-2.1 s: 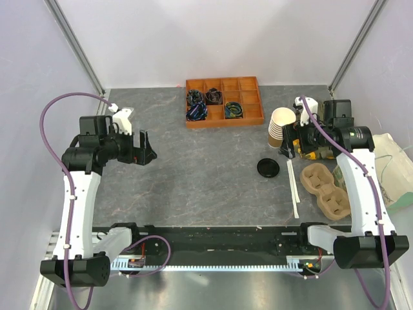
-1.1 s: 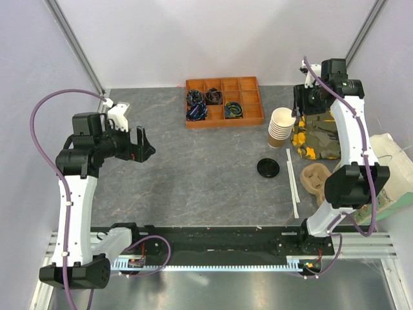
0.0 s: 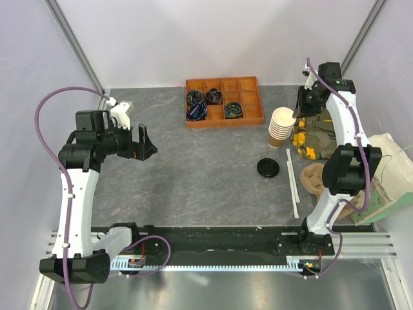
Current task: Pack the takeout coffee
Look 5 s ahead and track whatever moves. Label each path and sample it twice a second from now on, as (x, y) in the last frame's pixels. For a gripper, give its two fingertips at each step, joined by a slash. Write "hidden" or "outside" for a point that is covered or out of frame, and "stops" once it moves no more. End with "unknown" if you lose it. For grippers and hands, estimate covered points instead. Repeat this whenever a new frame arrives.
brown paper cup: (283, 119) (283, 118) (286, 115) (284, 108) (255, 127) (213, 176) (204, 181) stops
robot's left gripper: (137, 145)/(156, 149) (138, 145)/(157, 149) (138, 145)/(157, 149) (140, 145)/(158, 149) (141, 142)/(160, 144) (136, 150)/(155, 152) (135, 150)/(153, 148) (136, 150)/(153, 148) (135, 144)/(152, 143) (134, 135)/(152, 137) (138, 140)/(154, 142)
robot's right gripper: (295, 116)/(297, 116) (295, 116)/(295, 116) (297, 115)/(297, 115) (307, 99)/(307, 99) (255, 125)/(255, 125) (216, 165)/(216, 165) (207, 168)/(207, 168) (207, 172)/(209, 169) (224, 153)/(231, 141) (264, 179)/(268, 170) (266, 178)/(267, 172)

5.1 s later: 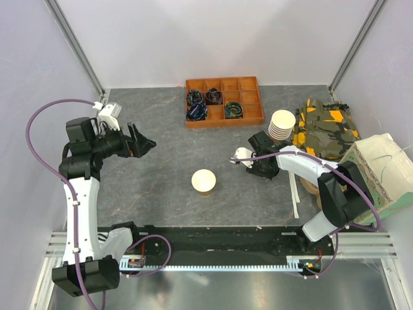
black plastic lid: (268, 168) (269, 169) (238, 158) (226, 180) (224, 189) (224, 195) (217, 178) (213, 172) (209, 174) stops
robot's left gripper: (138, 141)/(155, 143) (141, 138)/(157, 146) (164, 138)/(172, 161) (208, 170)/(201, 194) (221, 186)/(211, 207) (218, 197)/(216, 202) (213, 184)/(213, 189) (210, 168)/(211, 170) (205, 172)/(206, 173) stops
robot's right gripper: (266, 178)/(267, 173) (265, 178)/(265, 178) (237, 164)/(237, 164) (225, 190)/(225, 190) (224, 197)/(224, 197) (224, 202)/(224, 202) (234, 143)/(236, 131) (232, 137)/(236, 127) (223, 153)/(225, 144) (212, 163)/(213, 156) (209, 166)/(210, 162)

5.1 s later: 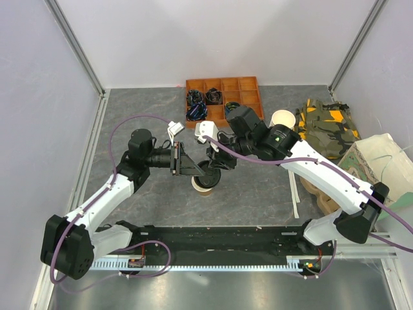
brown paper cup: (204, 182) (204, 182) (204, 182) (204, 182) (204, 182) (204, 182) (205, 181) (213, 177) (219, 174) stops
black plastic lid: (207, 174) (206, 173) (206, 172) (207, 174) (212, 174) (218, 173) (222, 172) (224, 171) (226, 165) (224, 165) (221, 169)
robot's left gripper: (205, 173)/(205, 173) (205, 172)/(205, 172) (206, 170)/(206, 170) (203, 170)/(203, 169) (187, 186)/(193, 175) (185, 198)/(191, 182) (195, 190)/(199, 174) (204, 182)/(208, 167) (204, 168)/(207, 154) (129, 135)/(135, 124) (134, 143)/(140, 133)
robot's right gripper: (209, 165)/(210, 162) (211, 165)/(212, 160) (211, 163)/(211, 161) (211, 163)/(211, 163) (224, 162)/(224, 162) (227, 164)/(227, 164) (227, 164)/(227, 164) (230, 163)/(230, 163) (233, 155)/(233, 155) (227, 157)/(227, 157) (225, 160)/(225, 160)

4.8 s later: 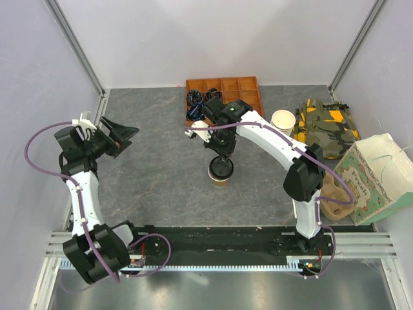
robot's left gripper: (130, 141)/(137, 130) (136, 145)/(142, 135) (137, 147)/(143, 137) (138, 147)/(143, 138) (150, 145)/(158, 139) (190, 150)/(197, 155) (206, 165)/(211, 166) (208, 164)/(211, 165) (218, 164)/(218, 164) (215, 170)/(215, 170) (217, 160)/(217, 161)
robot's right gripper: (225, 159)/(225, 159) (224, 161)/(224, 161) (222, 161)/(222, 161) (221, 164)/(223, 159) (218, 152)/(222, 144) (228, 162)/(228, 162) (222, 166)/(222, 166) (222, 174)/(222, 174) stops

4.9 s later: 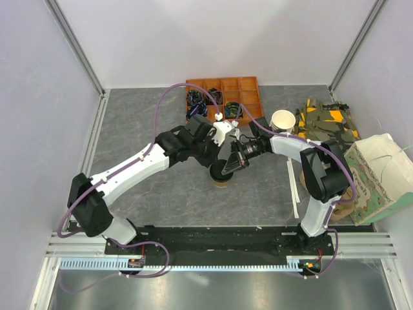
robot's left gripper: (216, 161)/(217, 161) (215, 167)/(215, 168) (215, 165)/(217, 166) (221, 165)/(222, 164) (221, 168)/(222, 167) stops
robot's right gripper: (223, 173)/(223, 173) (223, 172)/(223, 172) (222, 166)/(222, 166) (233, 153)/(233, 153) (229, 165)/(230, 164) (228, 163)/(229, 161) (228, 170)/(228, 170) (226, 169)/(226, 169) (228, 176)/(228, 176) (226, 173)/(226, 172) (225, 157)/(225, 157)

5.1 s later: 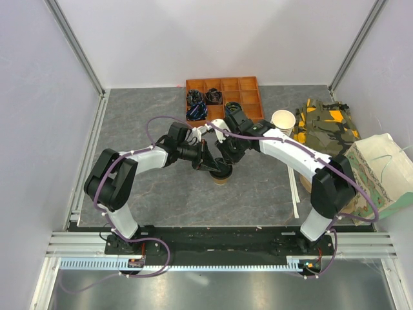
robot's left gripper: (220, 170)/(220, 170) (220, 170)/(220, 170) (220, 170)/(220, 170) (220, 169)/(220, 169) (205, 151)/(207, 150) (212, 172)/(213, 173) (217, 170)/(218, 172) (216, 167)/(217, 169) (216, 166)/(217, 168) (219, 160)/(220, 161) (220, 163)/(220, 164)
robot's right gripper: (226, 163)/(226, 163) (223, 158)/(224, 157) (228, 160)/(228, 160) (227, 162)/(227, 162) (224, 152)/(225, 151) (217, 166)/(217, 166) (217, 167)/(217, 167) (216, 165)/(216, 165) (217, 168)/(217, 168) stops

